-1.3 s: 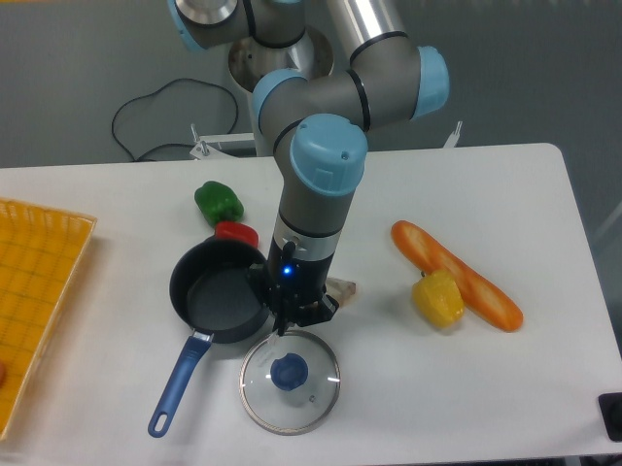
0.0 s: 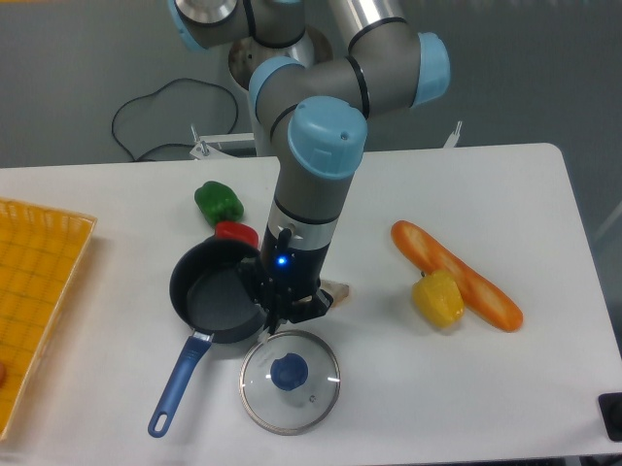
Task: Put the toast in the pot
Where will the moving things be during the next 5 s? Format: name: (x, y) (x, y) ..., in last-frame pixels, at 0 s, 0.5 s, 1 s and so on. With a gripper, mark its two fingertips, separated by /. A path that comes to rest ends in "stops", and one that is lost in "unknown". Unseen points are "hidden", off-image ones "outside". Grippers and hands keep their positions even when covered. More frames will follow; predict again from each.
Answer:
toast slice in clear wrapper: (312, 298) (281, 296) (258, 294) (251, 289) (245, 288) (239, 287) (235, 287) (228, 286) (224, 285) (225, 292) (225, 300)
gripper: (278, 330)/(274, 328) (256, 330)/(252, 328) (214, 328)/(209, 326) (213, 324)/(208, 322) (210, 323)/(205, 321) (199, 323)/(194, 321) (197, 322)/(193, 320) (188, 320)/(183, 319) (180, 320)/(174, 318) (181, 317)/(175, 315) (194, 321)/(162, 308)

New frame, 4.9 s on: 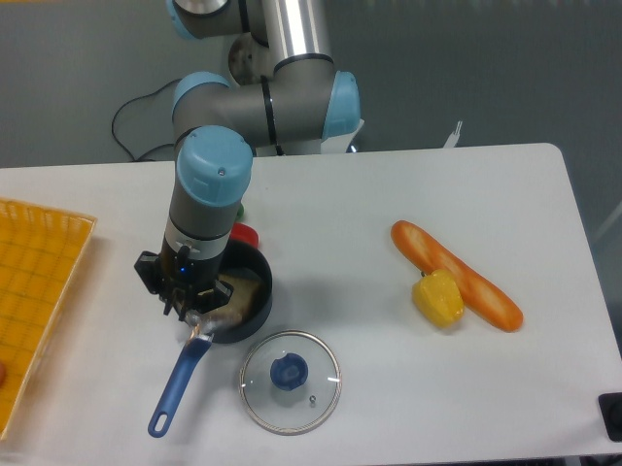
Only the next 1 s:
gripper: (183, 318)/(173, 314) (209, 323)/(153, 299) (210, 332)/(156, 304)

